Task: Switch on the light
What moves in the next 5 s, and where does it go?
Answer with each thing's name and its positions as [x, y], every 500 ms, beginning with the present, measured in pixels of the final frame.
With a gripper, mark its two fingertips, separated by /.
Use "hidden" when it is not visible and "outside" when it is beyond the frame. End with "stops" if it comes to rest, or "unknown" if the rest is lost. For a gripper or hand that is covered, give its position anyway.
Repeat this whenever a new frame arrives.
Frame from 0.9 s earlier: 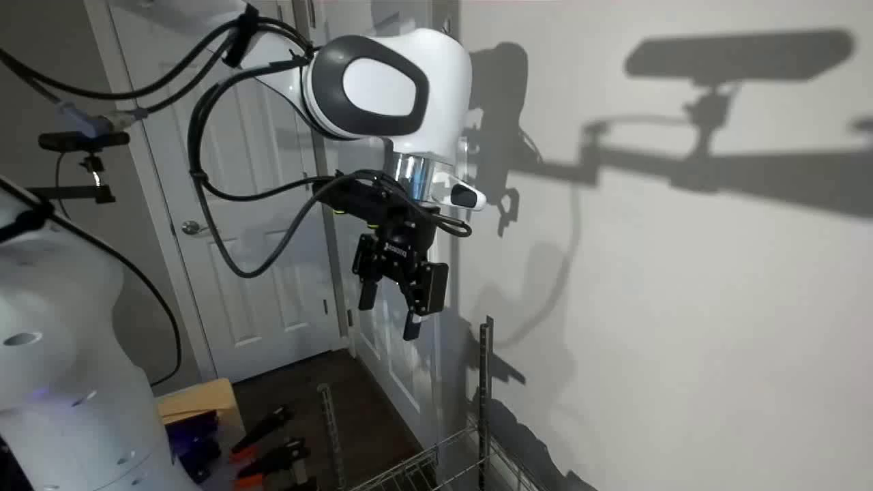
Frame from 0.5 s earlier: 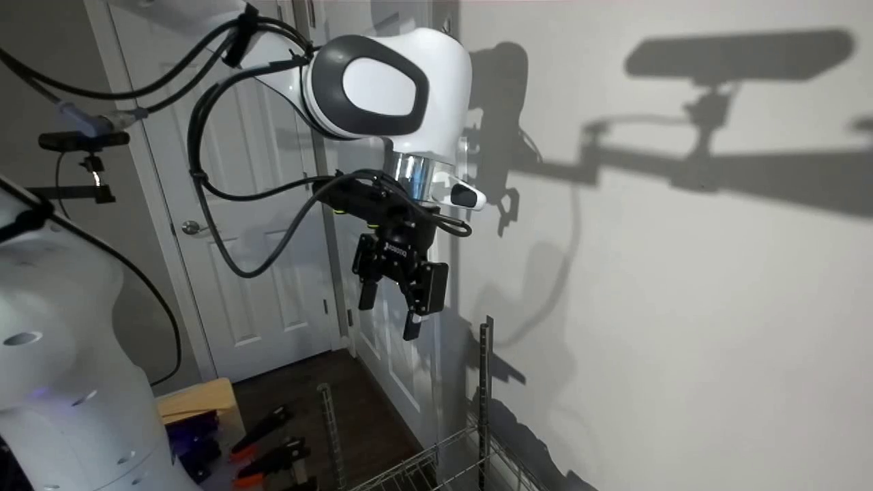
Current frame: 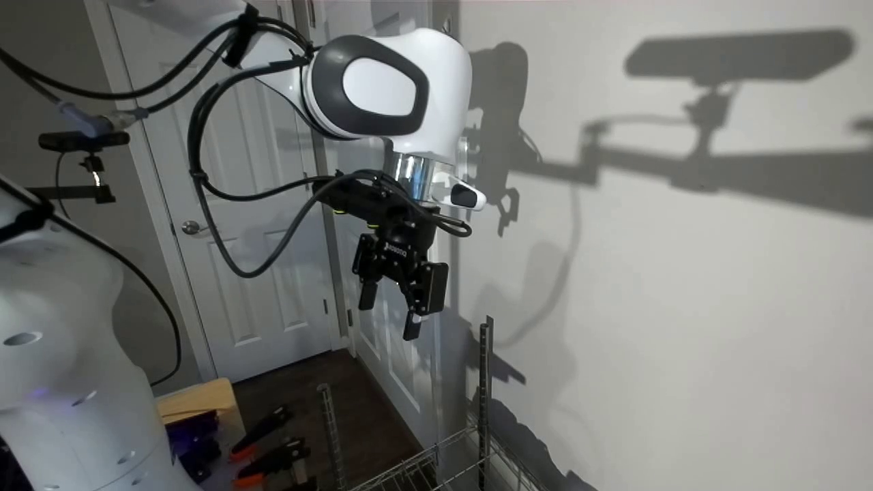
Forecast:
gripper: [408, 339]/[368, 312] [408, 339]/[368, 312] [403, 342]/[363, 316] [402, 332]/[361, 315] [429, 303]/[387, 299] [441, 270]/[402, 273] [436, 255]/[399, 253] [437, 251]/[400, 250] [414, 203]/[393, 205] [424, 165]/[420, 166] [435, 171]/[431, 171]

